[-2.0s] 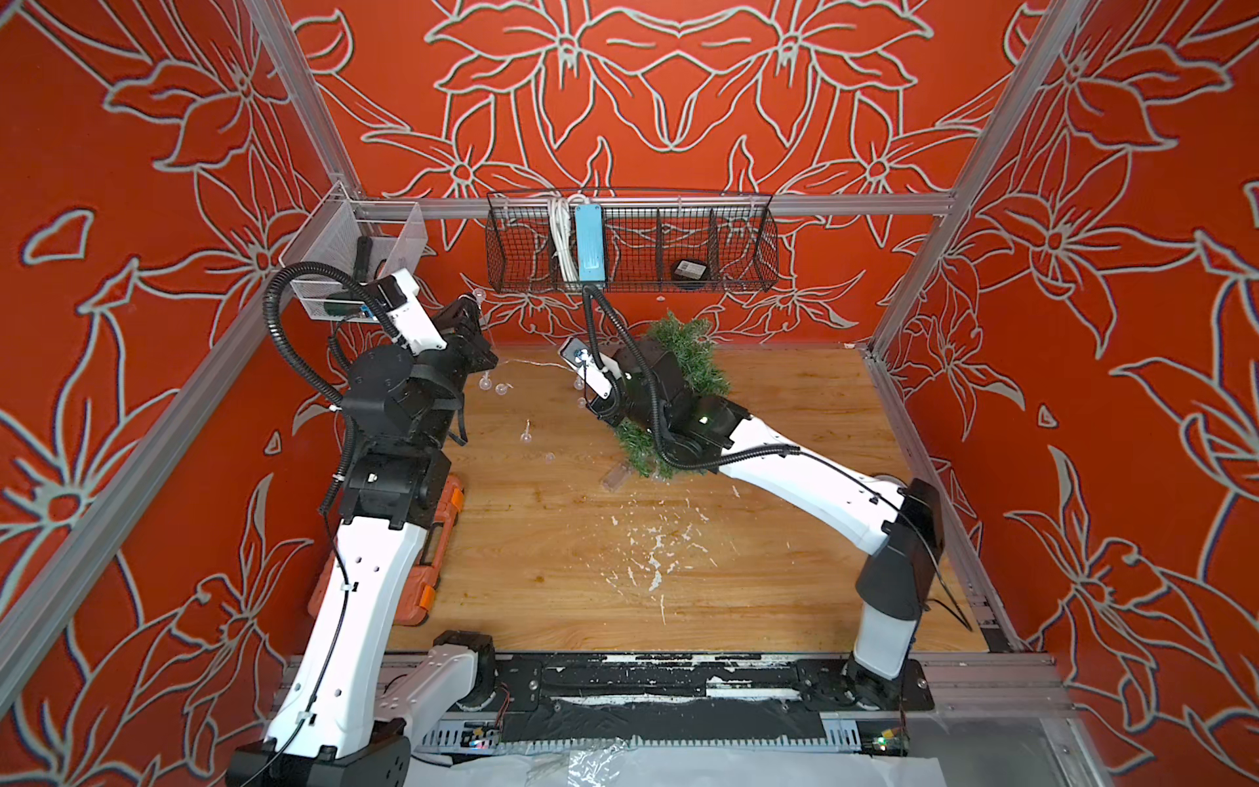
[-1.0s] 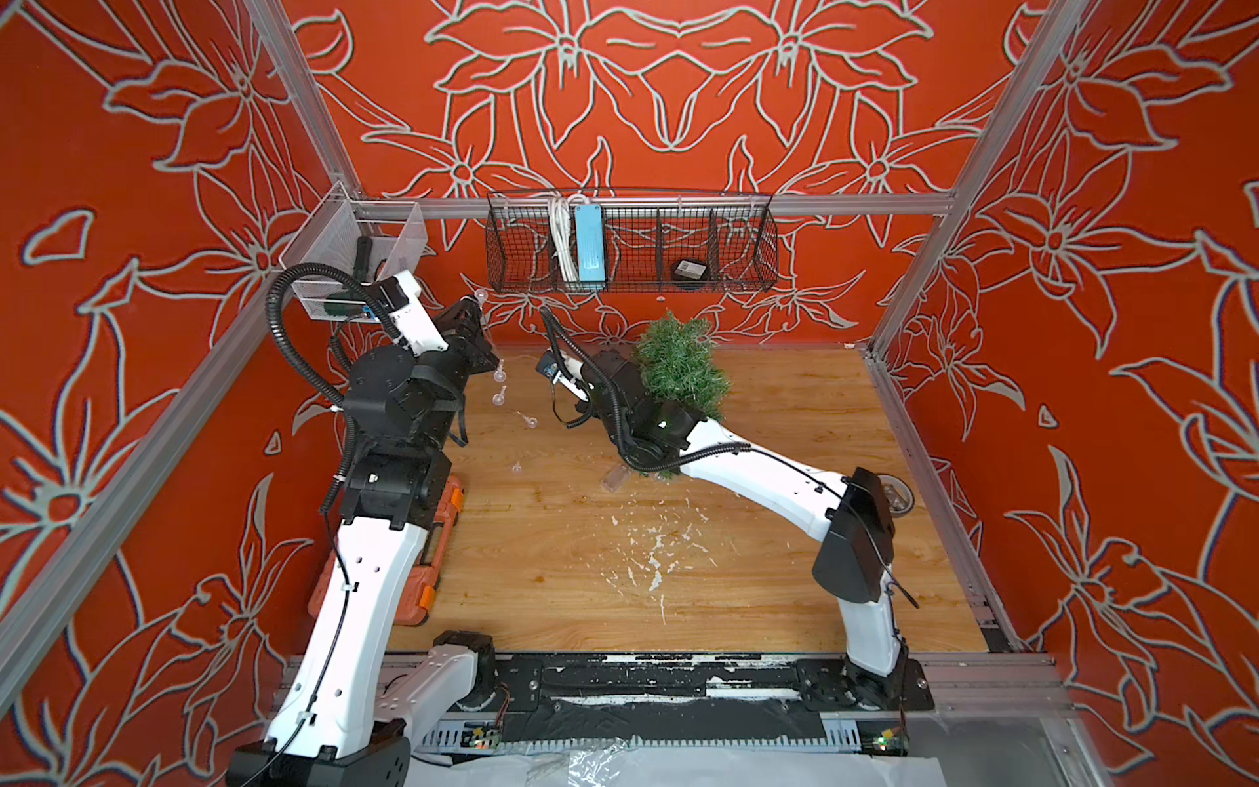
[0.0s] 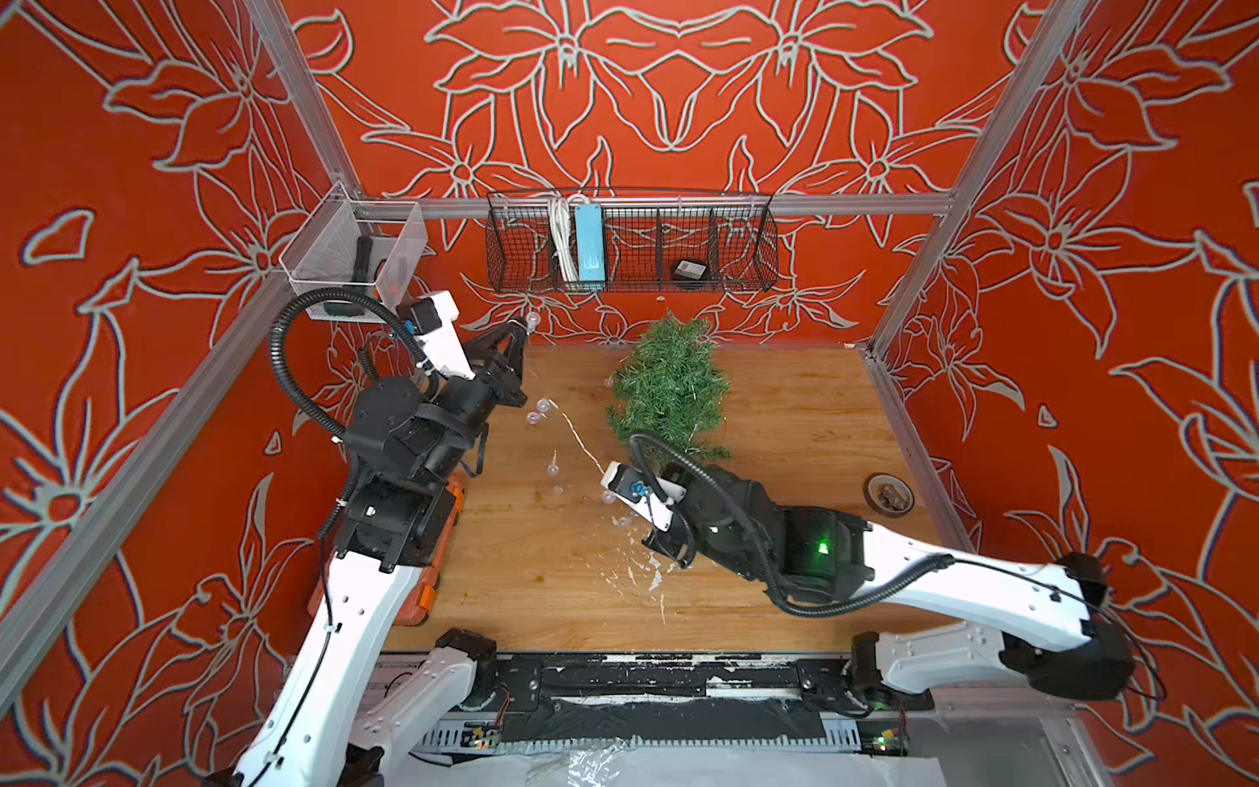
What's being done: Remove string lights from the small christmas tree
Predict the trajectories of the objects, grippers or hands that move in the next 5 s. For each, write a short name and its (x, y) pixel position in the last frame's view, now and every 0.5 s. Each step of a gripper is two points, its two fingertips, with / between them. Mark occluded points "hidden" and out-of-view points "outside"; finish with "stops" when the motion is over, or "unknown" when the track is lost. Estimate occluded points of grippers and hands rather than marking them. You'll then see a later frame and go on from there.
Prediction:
string lights with clear bulbs: (557, 427) (651, 458) (702, 474) (735, 494) (747, 501) (749, 506) (770, 444) (791, 392) (800, 376) (807, 361) (821, 361)
robot's left gripper: (525, 321)/(526, 321) (642, 379)/(644, 380) (703, 402)/(704, 403) (769, 412)/(770, 413) (819, 439)/(821, 440) (811, 429)/(825, 443) (749, 392)/(785, 425) (678, 371)/(719, 398) (738, 394)/(772, 426) (778, 388)/(809, 419) (811, 386)/(812, 387)
robot's right gripper: (623, 484)/(623, 483) (682, 475)/(683, 474) (729, 446)/(730, 444) (734, 482)/(736, 478) (730, 486)/(743, 461) (746, 457)/(747, 455) (776, 387)/(778, 386) (824, 296)/(826, 296) (820, 285)/(822, 284) (820, 281)/(823, 280) (835, 284)/(837, 283)

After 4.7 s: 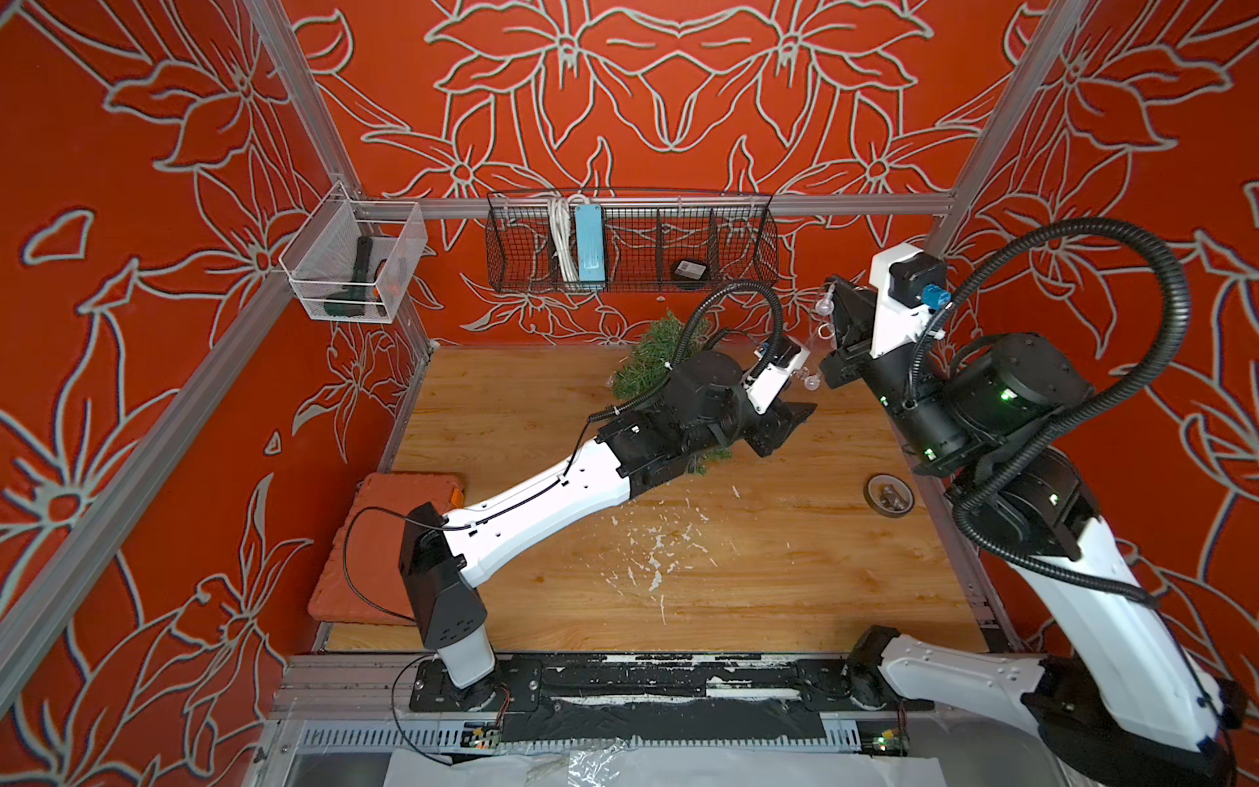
string lights with clear bulbs: (811, 354) (818, 361) (803, 351) (785, 309) (754, 286) (764, 296) (768, 318) (762, 331) (759, 333) (760, 326) (761, 318)
robot's left gripper: (793, 388)/(815, 409) (819, 361)/(821, 362) (823, 303)/(825, 304) (795, 246)/(797, 247) (752, 217)/(753, 217) (777, 242)/(778, 242) (788, 260)/(789, 261) (787, 262)/(788, 263) (791, 266)/(792, 266) (788, 267)/(797, 273) (755, 231)/(783, 251)
robot's right gripper: (824, 281)/(826, 280) (835, 293)/(837, 292) (814, 319)/(816, 318) (806, 315)/(808, 315) (775, 290)/(776, 289) (795, 287)/(799, 287) (783, 328)/(806, 330) (782, 347)/(806, 345) (745, 327)/(764, 314) (748, 309)/(749, 308) (761, 260)/(764, 260)

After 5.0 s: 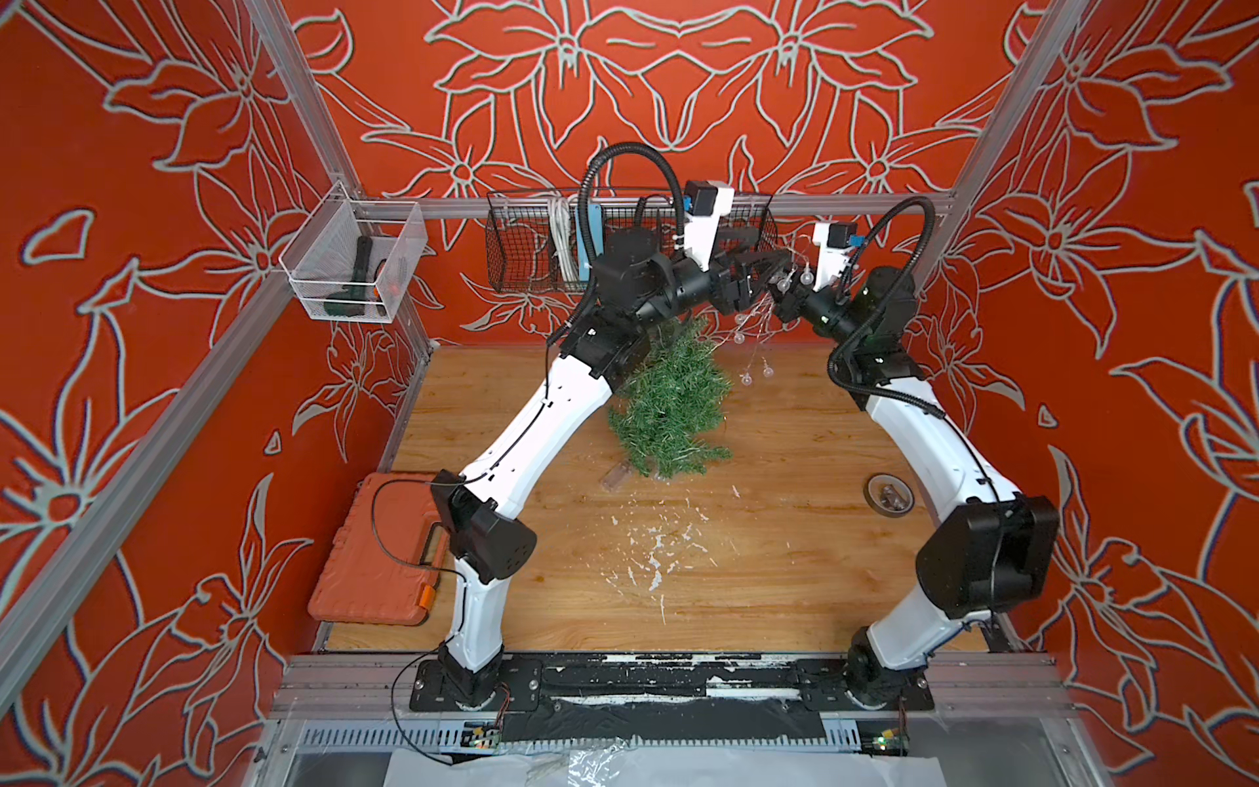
string lights with clear bulbs: (761, 319) (752, 301) (745, 277) (731, 269) (723, 280) (758, 299) (782, 316) (771, 328) (751, 292) (754, 282) (762, 269)
robot's left gripper: (760, 236)/(787, 255) (674, 222)/(701, 237) (668, 249)/(688, 262) (685, 248)/(701, 264) (678, 274)/(693, 287) (653, 261)/(675, 275) (650, 270)/(672, 282) (650, 268)/(672, 282) (672, 253)/(691, 271) (669, 271)/(687, 286) (663, 275)/(682, 291)
robot's right gripper: (762, 262)/(764, 262) (753, 240)/(755, 239) (743, 232)/(745, 231) (732, 216)/(734, 215) (701, 242)/(703, 241) (756, 237)/(759, 236) (792, 262)/(795, 261) (778, 263)/(782, 262) (751, 237)/(754, 236) (746, 240)/(749, 238) (774, 194)/(777, 191)

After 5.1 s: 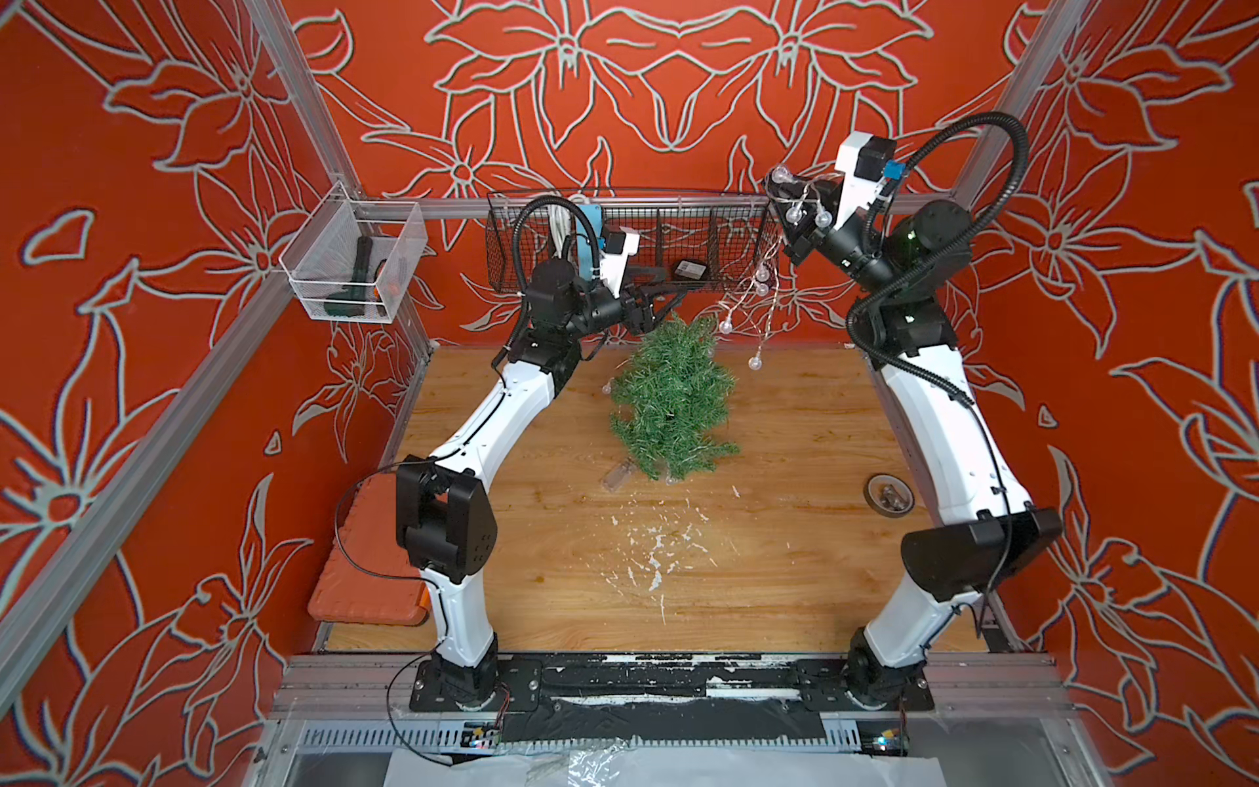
string lights with clear bulbs: (763, 264) (738, 257) (710, 249) (684, 244) (650, 247) (616, 250) (543, 254) (517, 291) (517, 384) (522, 382) (527, 380)
robot's left gripper: (666, 273)/(684, 290) (676, 243)/(693, 264) (692, 249)/(709, 274) (696, 251)/(706, 265) (690, 237)/(690, 237) (625, 191)/(626, 191) (530, 169)/(531, 169) (494, 189)/(495, 189) (511, 273)/(512, 274) (520, 280)/(521, 280) (529, 291)/(530, 292)
robot's right gripper: (767, 179)/(770, 176) (720, 188)/(722, 186) (696, 194)/(698, 192) (668, 208)/(669, 206) (664, 228)/(666, 223) (696, 245)/(705, 228) (717, 266)/(731, 252) (677, 352)/(692, 328) (587, 467)/(605, 427) (594, 479)/(613, 440) (628, 453)/(652, 413)

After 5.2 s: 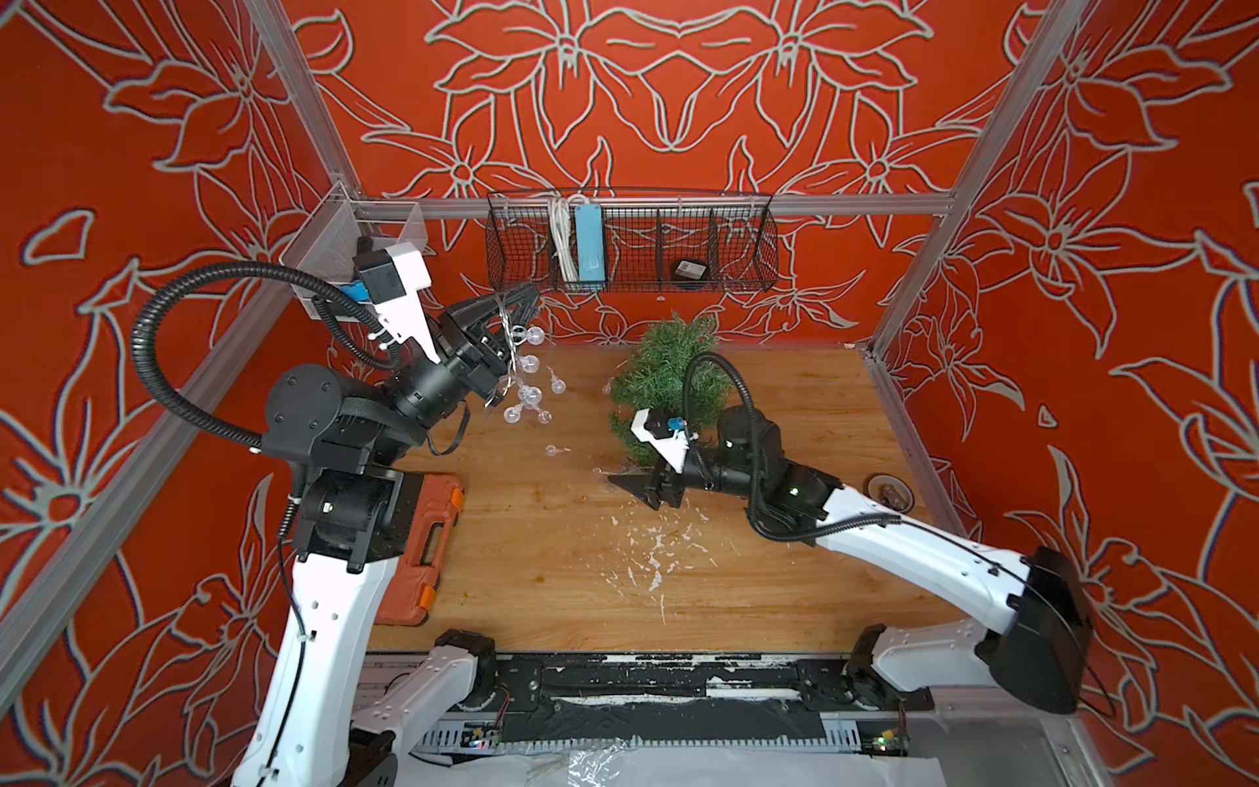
string lights with clear bulbs: (529, 380) (539, 385) (535, 356) (539, 361) (602, 358) (658, 325) (687, 295) (666, 268) (618, 248) (627, 281) (657, 291)
robot's left gripper: (536, 289)/(537, 290) (541, 280)/(541, 281) (539, 252)/(540, 252) (538, 248)/(539, 249) (612, 258)/(613, 259) (688, 221)/(689, 221) (695, 197)/(696, 198) (645, 177)/(646, 178) (586, 193)/(587, 193) (625, 245)/(626, 245) (658, 264)/(668, 273)
robot's right gripper: (610, 478)/(625, 436) (584, 486)/(591, 458) (578, 508)/(580, 490) (601, 500)/(601, 498) (719, 457)/(720, 456) (790, 359)/(792, 359) (825, 261)/(826, 261) (778, 201)/(779, 200) (716, 207)/(717, 207) (665, 238)/(665, 238) (662, 241)/(663, 240)

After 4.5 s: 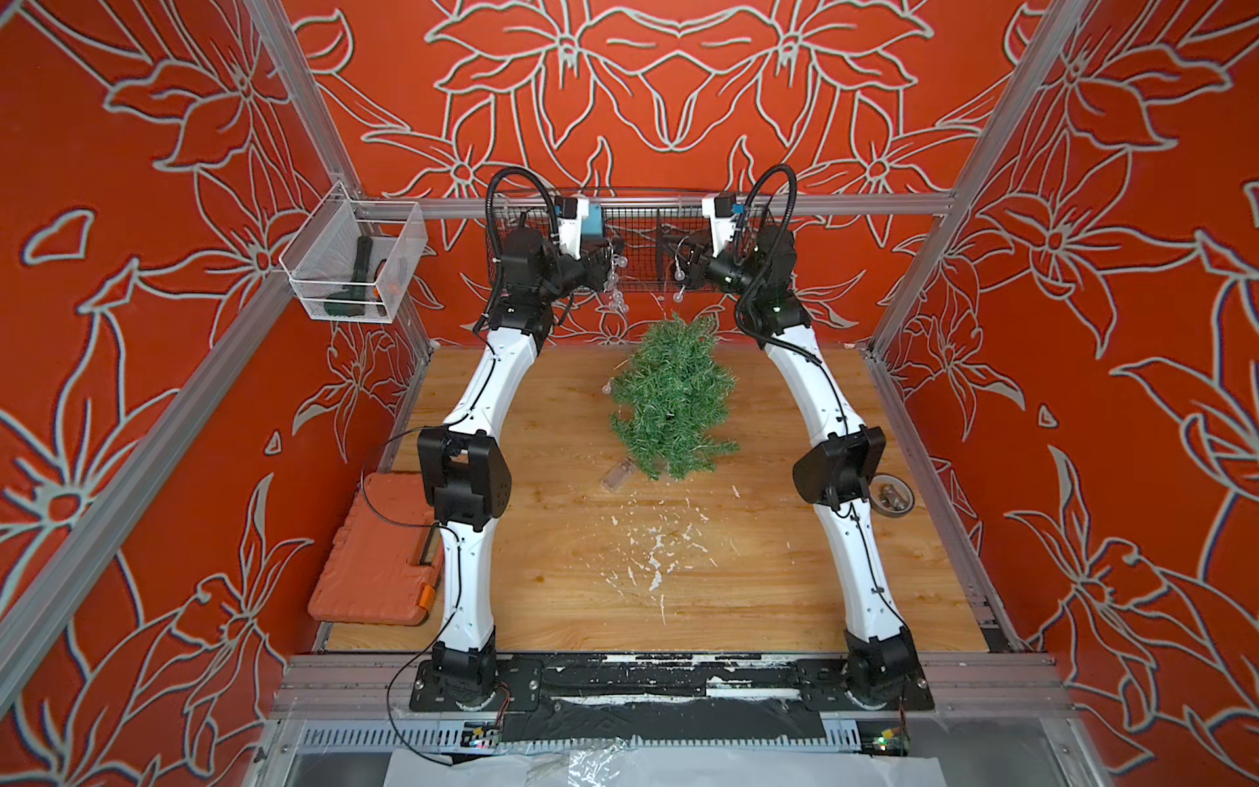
string lights with clear bulbs: (627, 281) (657, 291) (671, 296) (674, 296) (669, 291) (663, 291) (670, 288) (665, 291) (657, 287) (583, 258) (539, 279)
robot's left gripper: (623, 241)/(624, 241) (656, 263)/(665, 272) (677, 274)/(687, 287) (679, 274)/(688, 286) (660, 277)/(673, 289) (664, 280)/(676, 291) (662, 278)/(673, 293) (680, 269)/(686, 279) (664, 257)/(664, 257) (580, 227)/(581, 227) (518, 214)/(519, 214)
robot's right gripper: (665, 238)/(666, 237) (663, 241)/(663, 240) (658, 243)/(659, 243) (659, 243)/(660, 242) (654, 228)/(654, 227) (644, 229)/(645, 228) (654, 220)/(655, 220) (638, 225)/(638, 225) (637, 238)/(640, 234) (681, 226)/(695, 213) (704, 275)/(721, 263)

